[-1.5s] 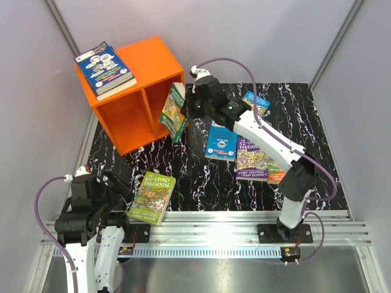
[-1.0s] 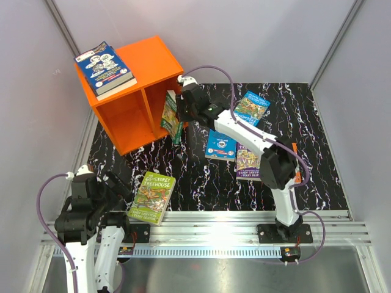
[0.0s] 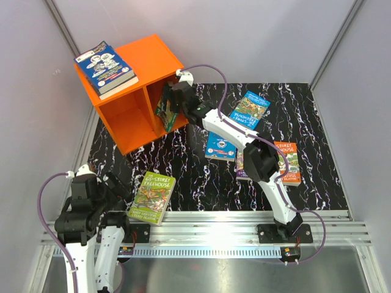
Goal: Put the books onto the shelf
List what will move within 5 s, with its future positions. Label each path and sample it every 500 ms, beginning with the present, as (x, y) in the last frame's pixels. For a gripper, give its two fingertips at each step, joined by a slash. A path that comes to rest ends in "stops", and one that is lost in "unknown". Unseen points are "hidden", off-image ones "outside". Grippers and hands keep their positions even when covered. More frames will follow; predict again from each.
lime green book: (152, 198) (152, 198) (152, 198) (152, 198) (152, 197) (157, 195) (165, 189) (176, 178) (185, 160) (182, 147) (163, 93)
robot's left gripper: (109, 202)/(128, 188) (109, 202)/(128, 187) (112, 202)/(130, 188) (124, 193)/(141, 178) (136, 193)/(151, 179) (147, 182)/(159, 169) (149, 187)/(161, 174) (162, 169)/(171, 165) (172, 168)/(173, 172) (178, 157)/(180, 158) (164, 102)/(167, 102)
robot's right gripper: (163, 104)/(181, 104) (177, 115)/(196, 115) (180, 139)/(197, 142) (169, 188)/(182, 195) (164, 189)/(177, 197) (168, 194)/(171, 196) (174, 189)/(177, 190) (191, 177)/(194, 176) (200, 160)/(202, 160) (199, 146)/(201, 146) (198, 126)/(214, 125)

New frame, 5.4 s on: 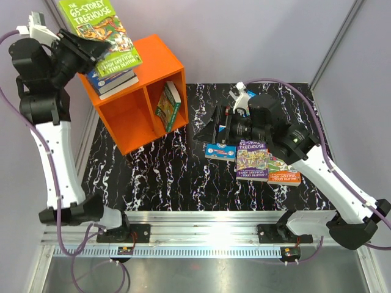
lime green book: (100, 32) (99, 44) (104, 56) (105, 60) stops
blue and yellow book: (222, 140) (222, 140) (222, 140) (222, 140) (222, 140) (222, 140) (222, 140) (222, 141) (218, 142) (208, 143) (200, 144)
robot's left gripper: (105, 46)/(108, 43) (101, 52)/(102, 47) (102, 63)/(104, 57) (94, 70)/(103, 50) (73, 70)/(82, 48) (79, 99)/(90, 77) (100, 144)/(114, 126) (107, 154)/(122, 137) (111, 156)/(126, 139) (124, 156)/(140, 144) (161, 153)/(174, 148)
robot's right gripper: (195, 137)/(211, 138) (200, 139)/(215, 140) (197, 139)/(213, 141) (198, 142)/(214, 143) (200, 144)/(216, 145) (204, 114)/(221, 118) (220, 129)/(236, 137) (227, 126)/(244, 132) (224, 130)/(224, 130) (221, 132)/(221, 132) (212, 122)/(212, 122)

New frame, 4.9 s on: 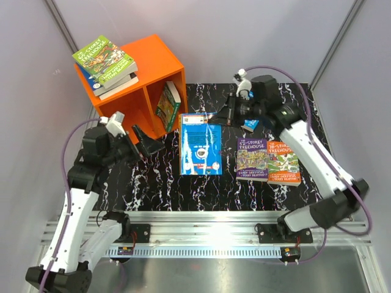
blue and yellow book: (200, 144) (199, 144) (198, 145) (196, 145) (195, 145) (192, 147) (184, 163) (183, 163) (185, 156) (189, 123) (181, 99)
robot's left gripper: (150, 151)/(163, 145) (181, 151)/(194, 150) (160, 148)/(174, 146) (153, 142)/(167, 140) (167, 138)/(179, 136) (185, 139)/(187, 138) (172, 157)/(175, 158) (187, 158)/(191, 160) (186, 157)/(192, 160) (134, 161)/(156, 162) (134, 170)/(157, 167)
robot's right gripper: (211, 123)/(211, 123) (210, 129)/(210, 129) (209, 124)/(209, 124) (208, 122)/(208, 122) (206, 120)/(206, 120) (204, 121)/(206, 123) (199, 116)/(213, 126) (187, 136)/(202, 150) (191, 150)/(195, 153) (196, 119)/(200, 120) (189, 98)/(192, 98)

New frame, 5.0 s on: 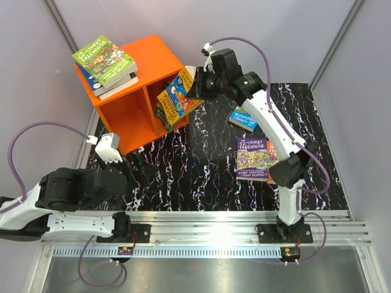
blue and yellow book: (180, 98) (174, 100) (180, 107) (179, 103) (172, 101) (166, 102) (164, 104) stops
robot's left gripper: (135, 170)/(157, 167) (138, 173)/(159, 169) (138, 174)/(159, 170) (139, 176)/(160, 173) (139, 176)/(160, 173) (138, 176)/(159, 171) (139, 177)/(159, 171) (139, 178)/(159, 172) (139, 178)/(159, 172) (140, 178)/(161, 173) (143, 180)/(165, 176)
robot's right gripper: (188, 97)/(191, 97) (180, 101)/(184, 101) (183, 110)/(187, 110) (184, 106)/(189, 106) (174, 102)/(178, 101) (169, 111)/(173, 110) (165, 107)/(169, 107) (159, 108)/(171, 107) (159, 106)/(179, 105) (225, 84)/(244, 93) (250, 104)/(264, 114)

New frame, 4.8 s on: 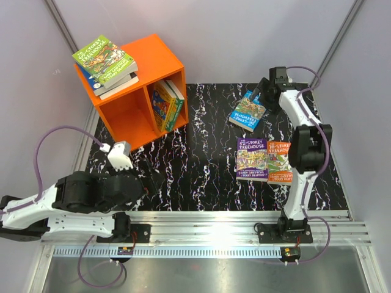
light blue 26-Storey Treehouse book: (249, 111) (247, 110) (230, 113) (210, 134) (210, 155) (210, 156) (211, 156) (214, 166) (218, 178) stops
purple book: (252, 159) (252, 159) (252, 159) (252, 159) (252, 159) (252, 159) (252, 159) (258, 159) (264, 159) stops
orange book: (283, 163) (283, 163) (283, 163) (283, 163) (283, 163) (283, 163) (283, 163) (288, 166) (295, 170) stops
robot's left gripper: (141, 180)/(163, 177) (142, 178)/(165, 174) (152, 165)/(176, 162) (151, 167)/(174, 165) (172, 173)/(193, 174) (189, 152)/(208, 155) (196, 154)/(212, 158) (218, 161)/(219, 162) (209, 180)/(211, 180) (208, 178)/(209, 177) (212, 177)/(213, 176)
robot's right gripper: (252, 102)/(267, 112) (249, 110)/(263, 120) (236, 118)/(237, 119) (221, 140)/(221, 140) (218, 177)/(235, 177) (222, 157)/(239, 165) (221, 144)/(236, 154) (222, 150)/(236, 160) (228, 154)/(243, 164) (231, 173)/(245, 185) (227, 162)/(237, 173)

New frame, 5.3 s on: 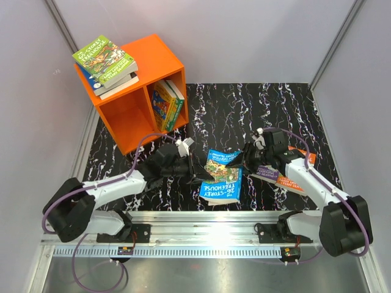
light blue 26-Storey Treehouse book: (221, 177) (201, 123) (174, 110) (171, 104) (168, 102) (165, 99) (163, 98) (161, 103) stops
robot's left gripper: (212, 179)/(213, 178) (159, 173)/(176, 170) (125, 196)/(142, 188) (123, 197)/(140, 189) (125, 198)/(142, 190) (124, 199)/(141, 190) (126, 203)/(143, 194) (126, 203)/(143, 193) (124, 201)/(142, 191) (131, 190)/(149, 182) (140, 185)/(157, 178)
robot's right gripper: (227, 167)/(229, 169) (206, 113)/(208, 115) (175, 98)/(179, 100) (176, 100)/(180, 101) (171, 93)/(175, 94) (169, 84)/(173, 85) (166, 86)/(170, 86) (155, 90)/(174, 92) (164, 97)/(184, 97) (270, 86)/(286, 99) (276, 136)/(288, 151)

